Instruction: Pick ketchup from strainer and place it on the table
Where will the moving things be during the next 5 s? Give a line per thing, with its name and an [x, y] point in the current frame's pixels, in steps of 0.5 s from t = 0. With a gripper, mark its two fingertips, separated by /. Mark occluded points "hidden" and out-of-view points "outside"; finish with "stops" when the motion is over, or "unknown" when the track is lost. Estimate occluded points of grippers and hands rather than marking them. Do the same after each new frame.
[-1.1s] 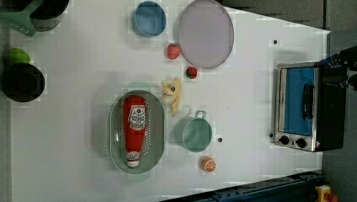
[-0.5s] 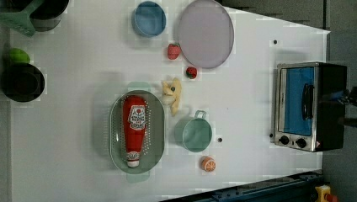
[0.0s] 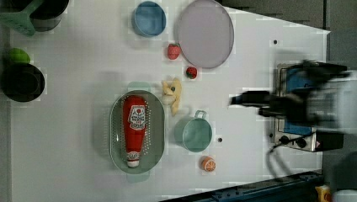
red ketchup bottle: [134, 127] [134, 127] [134, 127] [134, 127] [134, 125] [140, 125] [162, 125] [207, 106] [260, 77] [269, 100] [244, 108]
robot gripper: [230, 101]/[258, 112] [163, 121]/[191, 125] [132, 123]/[158, 127] [121, 132]/[147, 132] [122, 126]/[144, 127] [129, 124]/[149, 124] [151, 123]/[171, 123] [196, 101]/[216, 105] [252, 70]/[269, 82] [265, 93]/[279, 106] [240, 100]/[254, 112]

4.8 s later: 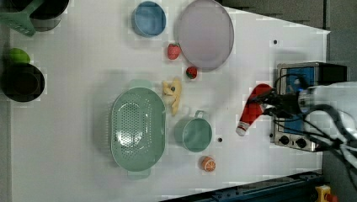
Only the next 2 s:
red ketchup bottle: [254, 107] [230, 109] [230, 108] [226, 106] [220, 102]
robot gripper: [248, 101]/[263, 113] [228, 99]/[242, 112] [247, 93]/[263, 107] [319, 67]/[329, 91] outside

